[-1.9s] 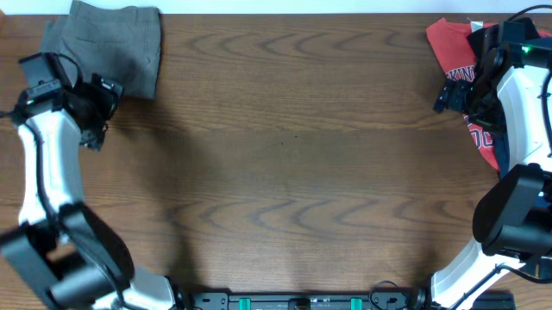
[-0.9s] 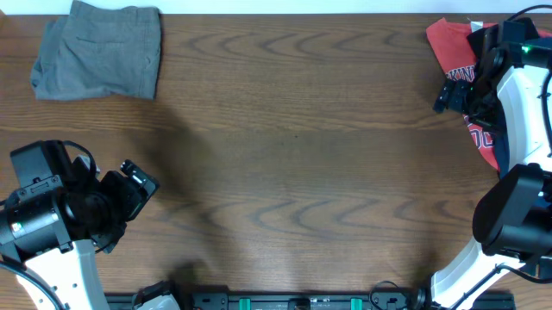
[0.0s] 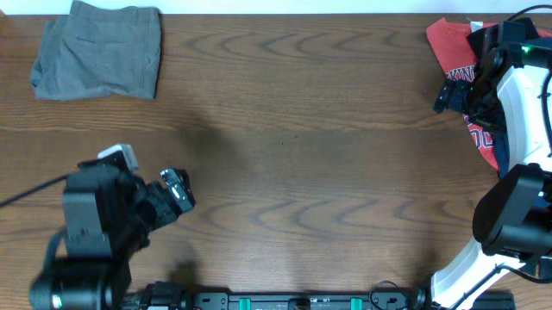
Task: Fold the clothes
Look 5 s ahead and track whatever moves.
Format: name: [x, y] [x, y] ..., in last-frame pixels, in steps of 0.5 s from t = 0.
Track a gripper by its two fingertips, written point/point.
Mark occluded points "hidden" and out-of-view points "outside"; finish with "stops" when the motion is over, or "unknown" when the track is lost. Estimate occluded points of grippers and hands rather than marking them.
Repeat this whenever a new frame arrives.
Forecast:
robot's left gripper: [141, 196]/[185, 175] [137, 199]/[181, 181] [149, 202]/[188, 188] [139, 188]/[175, 173] [137, 181]/[180, 172] stops
robot's right gripper: [441, 109]/[482, 127] [441, 109]/[482, 127] [441, 109]/[482, 127] [441, 109]/[482, 127] [441, 109]/[482, 127] [441, 109]/[482, 127] [441, 109]/[482, 127] [441, 109]/[482, 127] [442, 103]/[485, 121] [424, 83]/[479, 95] [467, 144]/[530, 157]

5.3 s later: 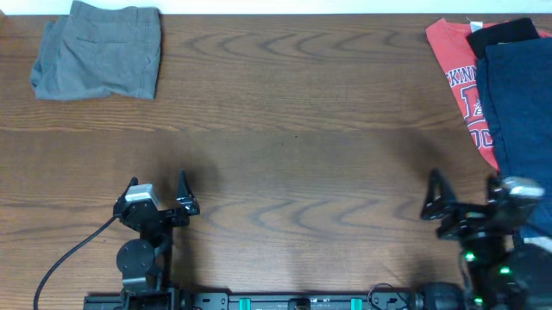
robot's right gripper: [435, 167]/[485, 175] [395, 178]/[437, 175] [395, 171]/[437, 165] [389, 177]/[436, 167] [399, 172]/[443, 170] [402, 171]/[446, 171] stops

